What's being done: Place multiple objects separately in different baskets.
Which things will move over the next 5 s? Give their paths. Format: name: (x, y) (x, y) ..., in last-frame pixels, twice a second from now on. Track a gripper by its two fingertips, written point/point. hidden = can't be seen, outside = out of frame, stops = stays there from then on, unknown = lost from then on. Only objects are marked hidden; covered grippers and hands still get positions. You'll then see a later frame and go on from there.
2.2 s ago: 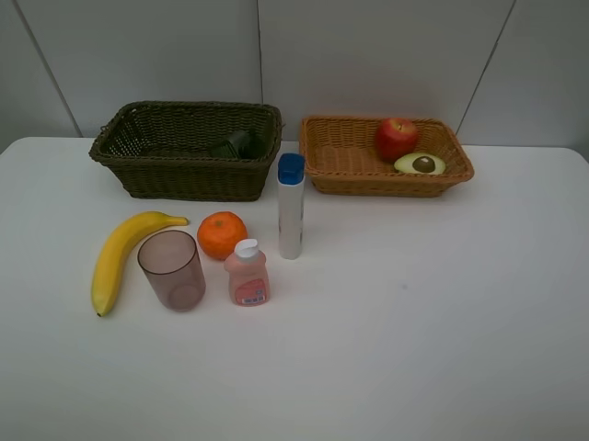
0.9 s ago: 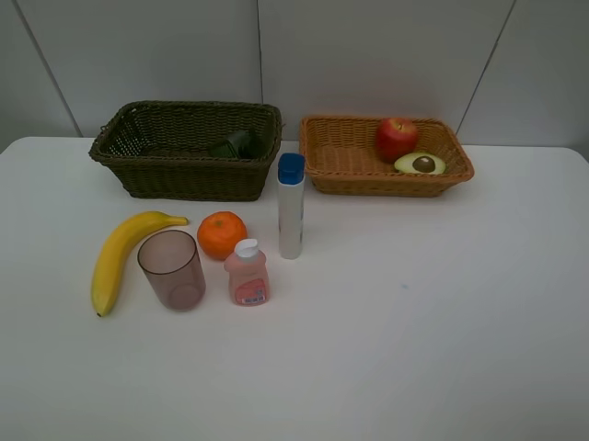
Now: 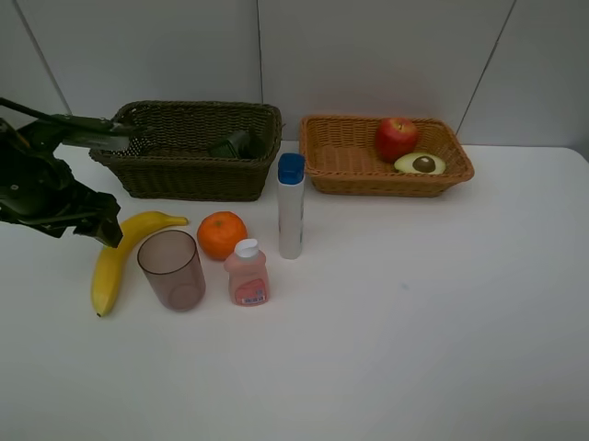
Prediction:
yellow banana: (123, 251) (123, 251) (123, 251) (120, 248) (117, 246) (112, 235) (101, 192) (91, 149) (193, 93) (293, 53) (361, 76)
black robot gripper: (58, 237)/(116, 247) (77, 252)/(130, 261) (86, 262)/(135, 269) (87, 259)/(130, 266) (88, 255)/(124, 263) (86, 244)/(117, 253) (74, 201)/(106, 211) (61, 158)/(95, 170) (164, 103)/(194, 115) (267, 64)/(291, 75) (339, 92)/(355, 98)

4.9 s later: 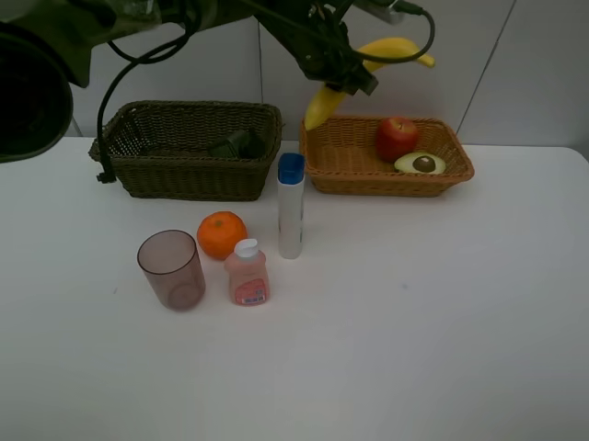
yellow banana: (358, 73) (374, 94) (371, 114) (371, 113) (373, 150) stops
black robot gripper: (337, 88)/(353, 95) (350, 113)/(364, 118) (350, 132)/(364, 139) (349, 131)/(365, 139) (345, 128)/(374, 144) (345, 126)/(374, 143) (338, 95)/(372, 113) (308, 79)/(352, 91) (291, 92)/(341, 101) (280, 136)/(330, 148) (265, 173)/(311, 188)

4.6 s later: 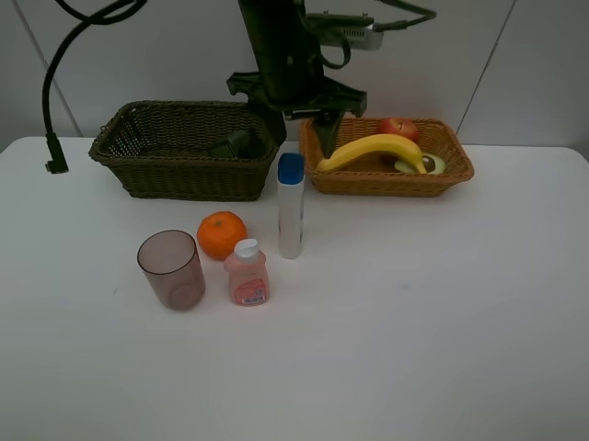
white bottle with blue cap: (291, 206) (291, 206) (291, 206) (290, 206) (289, 205) (289, 202) (298, 156) (290, 102) (235, 75) (181, 48) (138, 62)
black robot gripper: (278, 147)/(328, 159) (262, 179)/(307, 195) (258, 194)/(303, 211) (267, 200)/(303, 213) (272, 203)/(300, 212) (272, 198)/(300, 208) (279, 155)/(310, 163) (271, 98)/(301, 106) (219, 71)/(246, 80) (168, 45)/(191, 55) (127, 59)/(147, 71)

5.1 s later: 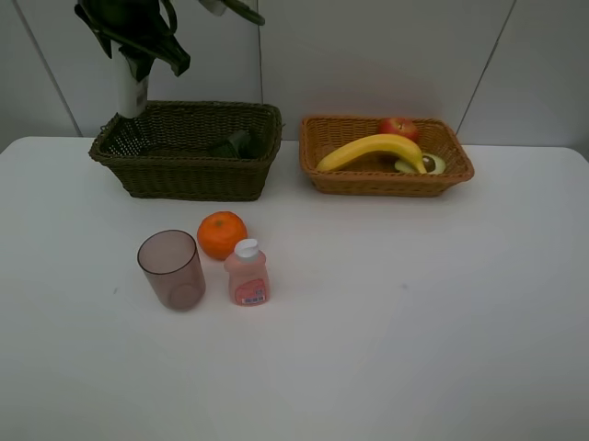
white bottle with blue cap: (130, 74) (161, 111) (171, 126) (174, 126) (178, 126) (185, 128) (191, 130) (197, 133) (207, 136) (218, 140) (220, 141)
black robot gripper: (119, 71)/(139, 83) (153, 107)/(170, 121) (164, 120)/(180, 134) (167, 120)/(184, 134) (167, 119)/(188, 134) (164, 114)/(195, 136) (160, 112)/(198, 140) (157, 112)/(197, 140) (145, 108)/(188, 136) (134, 104)/(180, 131) (130, 141)/(170, 174)

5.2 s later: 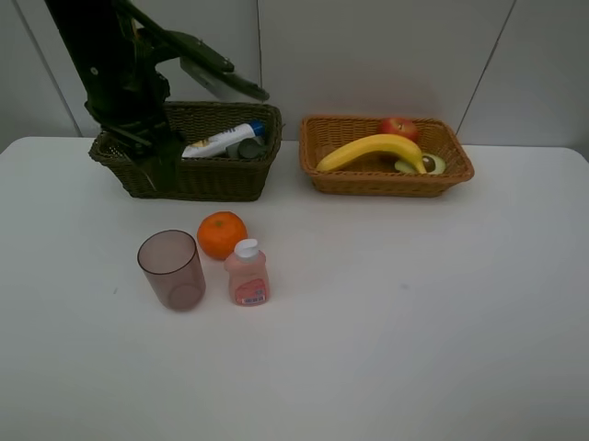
translucent pink cup: (172, 269) (172, 269) (172, 269) (174, 268) (175, 267) (173, 267) (163, 255) (161, 210) (160, 148) (137, 104) (134, 97)
black robot gripper: (129, 161)/(166, 196) (133, 221)/(154, 251) (150, 236)/(168, 265) (156, 245)/(175, 261) (162, 254)/(181, 258) (161, 258)/(182, 255) (150, 245)/(176, 236) (147, 199)/(175, 185) (144, 137)/(171, 119) (122, 94)/(148, 83) (123, 87)/(147, 92)

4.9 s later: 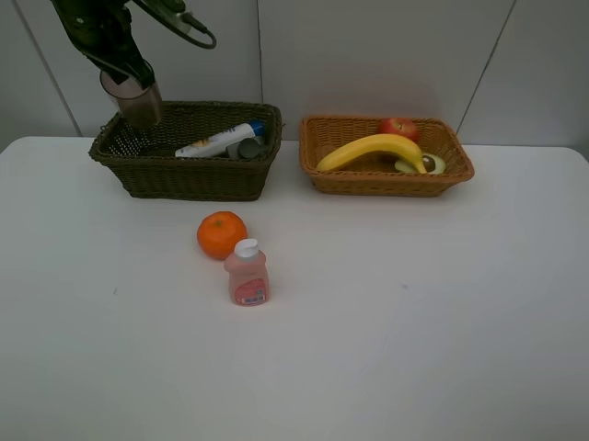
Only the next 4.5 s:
translucent pink cup: (133, 94) (141, 117) (148, 135) (149, 139) (150, 144) (151, 147) stops
black robot gripper: (121, 84)/(145, 88) (130, 104)/(152, 111) (137, 121)/(157, 129) (135, 122)/(154, 131) (133, 123)/(152, 133) (133, 122)/(152, 133) (141, 112)/(160, 126) (149, 101)/(168, 120) (187, 108)/(209, 131) (222, 145)/(246, 174)

